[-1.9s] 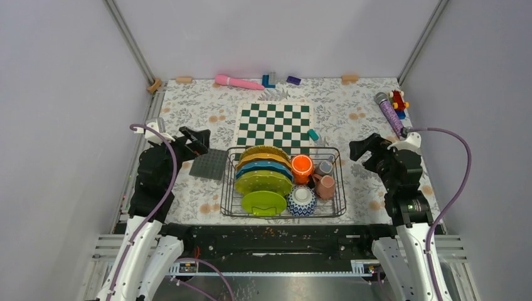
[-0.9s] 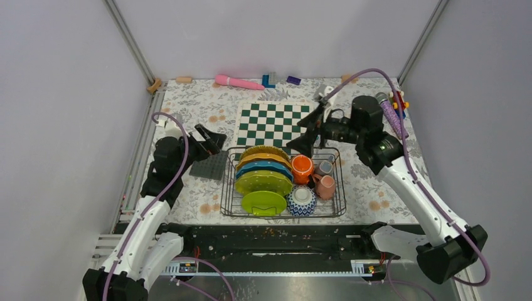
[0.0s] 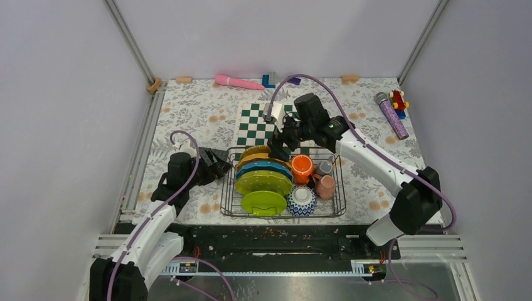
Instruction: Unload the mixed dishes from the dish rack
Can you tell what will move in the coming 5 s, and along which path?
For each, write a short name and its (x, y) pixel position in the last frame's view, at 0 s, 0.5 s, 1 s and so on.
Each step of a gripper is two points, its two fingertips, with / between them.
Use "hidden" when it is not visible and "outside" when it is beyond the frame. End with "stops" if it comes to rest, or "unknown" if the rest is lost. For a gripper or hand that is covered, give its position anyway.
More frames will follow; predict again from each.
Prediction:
woven yellow plate: (264, 156) (264, 157) (264, 157) (264, 157) (264, 156) (264, 155) (264, 147) (271, 121) (356, 101) (372, 137) (371, 137)
robot's right gripper: (269, 156)/(275, 135) (269, 155)/(275, 134) (265, 159)/(269, 137) (263, 151)/(267, 132) (266, 154)/(266, 141) (267, 151)/(267, 148) (268, 137)/(268, 134) (278, 116)/(279, 114) (365, 107)/(366, 108) (379, 144)/(379, 146) (378, 143)/(379, 145)

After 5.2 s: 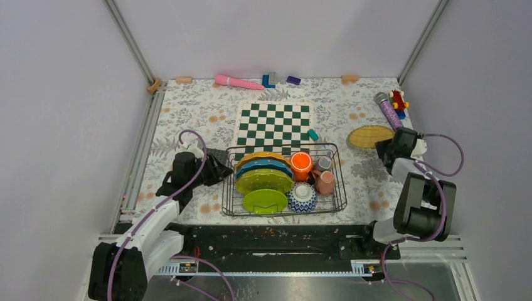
small lime green plate: (265, 201) (265, 201) (265, 201) (265, 201) (265, 201) (265, 201) (265, 201) (265, 201) (266, 200) (266, 196) (267, 182)
robot's right gripper: (378, 143)/(378, 145) (376, 141)/(378, 150) (378, 136)/(387, 156) (322, 128)/(343, 124) (286, 206)/(284, 180) (276, 203)/(274, 180) (272, 202)/(272, 183) (271, 199)/(272, 188) (271, 191)/(271, 190) (271, 181)/(271, 180) (273, 176)/(273, 175)

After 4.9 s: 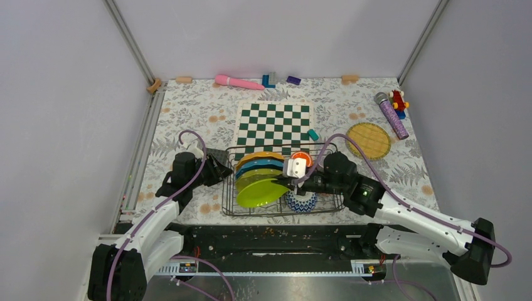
small lime green plate: (263, 192) (278, 150) (355, 117) (361, 126) (366, 136) (368, 141) stops
robot's right gripper: (271, 179)/(272, 179) (294, 145)/(294, 144) (368, 124)/(369, 124) (380, 146)/(380, 147) (379, 148)/(379, 150) (378, 144)/(382, 154) (375, 132)/(389, 149) (297, 163)/(311, 145) (286, 202)/(284, 175) (280, 199)/(279, 172) (275, 197)/(274, 171)

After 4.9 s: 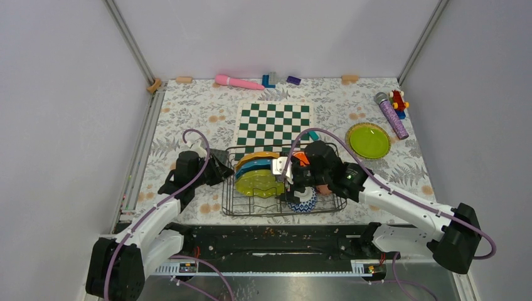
green polka-dot plate: (264, 183) (264, 185) (265, 186) (265, 186) (264, 184) (265, 179) (265, 170) (271, 155) (300, 111) (356, 137) (379, 163)
robot's right gripper: (275, 198)/(275, 171) (273, 198)/(272, 174) (271, 192)/(270, 178) (270, 186)/(270, 179) (269, 182)/(269, 175) (268, 175)/(269, 167) (269, 157)/(272, 151) (280, 136)/(284, 132) (320, 98)/(324, 100) (383, 134)/(386, 138) (405, 165)/(408, 171)

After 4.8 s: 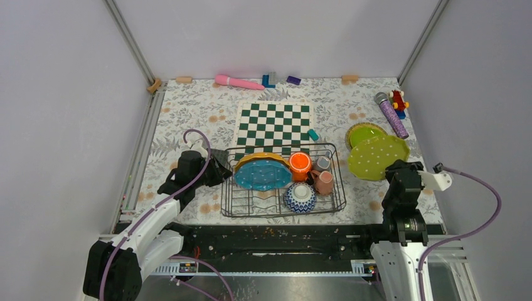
green polka-dot plate: (378, 158) (382, 173) (379, 180) (375, 181) (372, 182) stops
robot's right gripper: (400, 160)/(403, 165) (405, 176)/(408, 182) (397, 185)/(400, 191) (391, 184)/(394, 194) (386, 185)/(391, 201) (388, 171)/(399, 193) (347, 127)/(365, 131) (280, 169)/(289, 145) (276, 186)/(277, 160) (277, 189)/(277, 163) (271, 184)/(270, 161)

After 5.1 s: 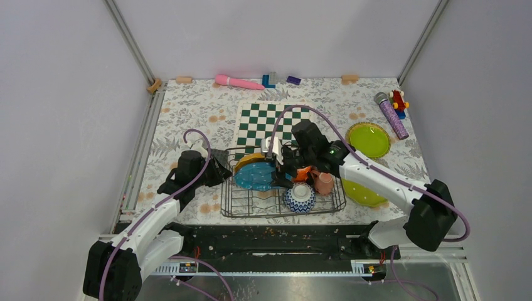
blue polka-dot plate: (263, 175) (263, 176) (264, 177) (264, 178) (267, 171) (272, 181) (283, 155) (316, 137) (361, 139) (380, 156) (375, 169)
robot's right gripper: (270, 185)/(269, 164) (269, 183)/(269, 167) (269, 178)/(269, 171) (269, 178)/(269, 170) (269, 171)/(270, 163) (269, 166)/(270, 159) (283, 136)/(287, 134) (328, 119)/(331, 121) (385, 132)/(390, 135) (399, 148)/(405, 153) (391, 166)/(397, 170)

